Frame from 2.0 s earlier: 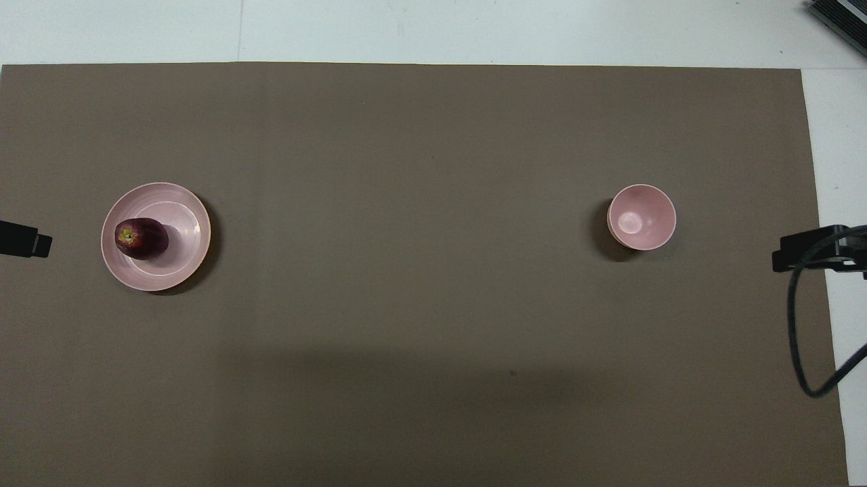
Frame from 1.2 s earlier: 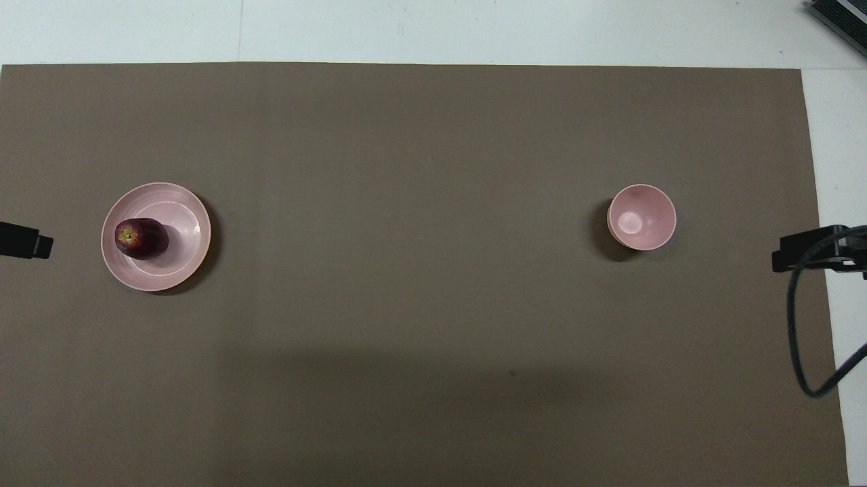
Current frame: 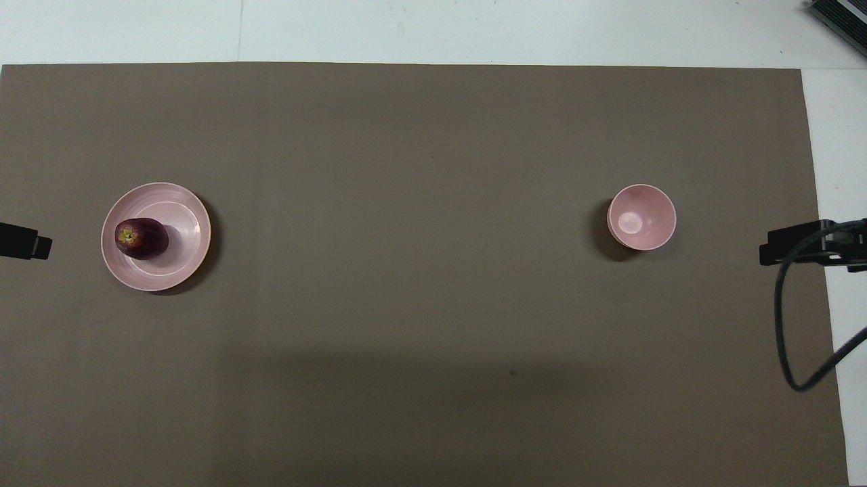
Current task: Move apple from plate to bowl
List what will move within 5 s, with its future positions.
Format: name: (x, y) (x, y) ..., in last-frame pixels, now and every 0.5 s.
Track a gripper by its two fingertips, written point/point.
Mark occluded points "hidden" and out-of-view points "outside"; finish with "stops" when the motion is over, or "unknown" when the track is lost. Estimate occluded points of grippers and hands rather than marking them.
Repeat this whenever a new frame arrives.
robot's left gripper: (42, 249)/outside (42, 249)/outside (40, 240)/outside (73, 248)/outside (126, 233)/(63, 228) (139, 235)/(83, 233) (161, 238)/(110, 237) (159, 233)/(108, 232) (158, 235)/(110, 234) stops
robot's right gripper: (849, 262)/(766, 255) (815, 252)/(738, 246) (790, 258)/(717, 253) (786, 258)/(713, 254) (786, 257)/(713, 252) (777, 256)/(704, 253) stops

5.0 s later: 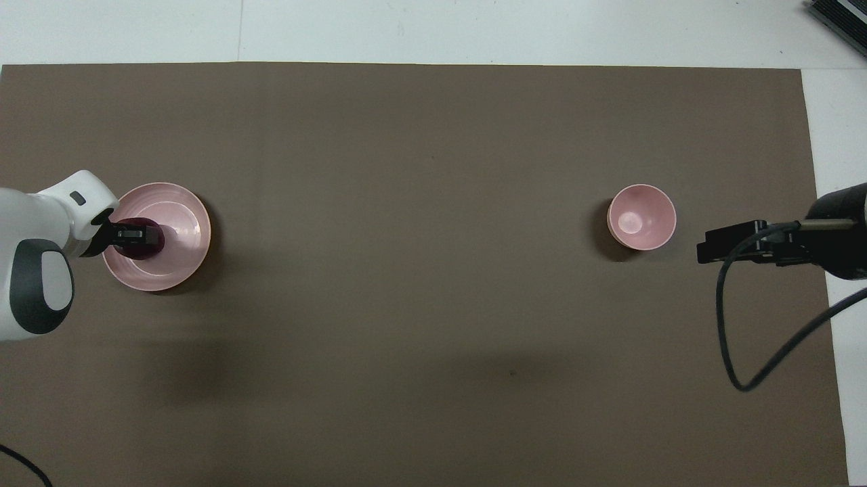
dark red apple: (138, 238) (138, 240) (165, 229) (246, 227) (335, 229) (407, 220) (439, 226) stops
robot's left gripper: (152, 235)/(117, 234) (150, 236)/(115, 235) (176, 224)/(141, 224) (256, 221)/(227, 224) (342, 222)/(317, 227) (415, 213)/(388, 218) (448, 220)/(418, 224) stops
robot's right gripper: (775, 257)/(702, 254) (758, 250)/(689, 246) (714, 244)/(651, 240) (622, 255)/(570, 227) (559, 261)/(526, 205) (503, 243)/(489, 176) (463, 244)/(453, 176) (458, 255)/(445, 189) (459, 259)/(445, 193) (457, 258)/(443, 197) (453, 251)/(442, 202)

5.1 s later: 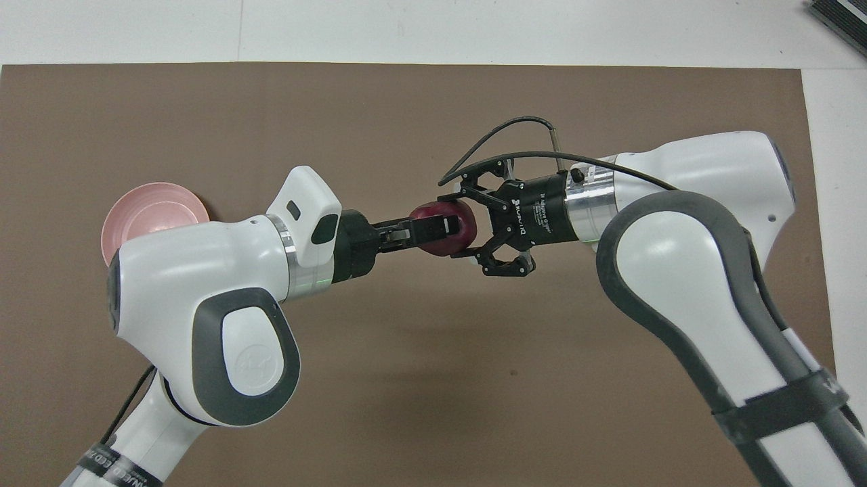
dark red apple: (444, 227) (444, 229) (445, 230) (467, 232) (532, 228) (597, 225) (645, 218) (642, 214) (642, 218) stops
robot's left gripper: (452, 221)/(422, 226) (453, 221)/(423, 226) (454, 221)/(423, 226) (451, 212)/(408, 220) (400, 180)/(362, 194) (355, 177)/(314, 187) (298, 188)/(249, 189) (236, 202)/(179, 193) (180, 201)/(113, 188) (174, 205)/(105, 191) (160, 200)/(88, 187)
robot's right gripper: (453, 251)/(442, 202) (454, 251)/(443, 202) (456, 252)/(443, 203) (459, 257)/(445, 210) (539, 265)/(513, 228) (617, 250)/(576, 235) (670, 208)/(630, 203) (664, 207)/(627, 203) (664, 213)/(628, 210) (668, 215)/(622, 211) (675, 204)/(627, 199)

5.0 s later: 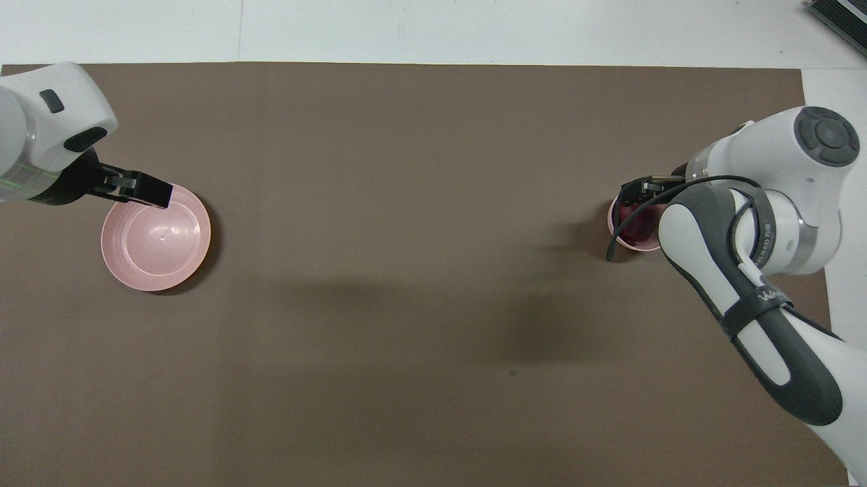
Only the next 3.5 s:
robot's left gripper: (161, 200)/(89, 187) (150, 197)/(76, 185) (149, 196)/(75, 185) (144, 198)/(71, 187) (122, 192)/(45, 183) (115, 194)/(37, 185) (111, 212)/(33, 203) (81, 250)/outside
robot's right gripper: (674, 205)/(626, 200) (742, 208)/(682, 204) (821, 263)/(747, 256) (853, 265)/(774, 258) outside/(813, 257) stops

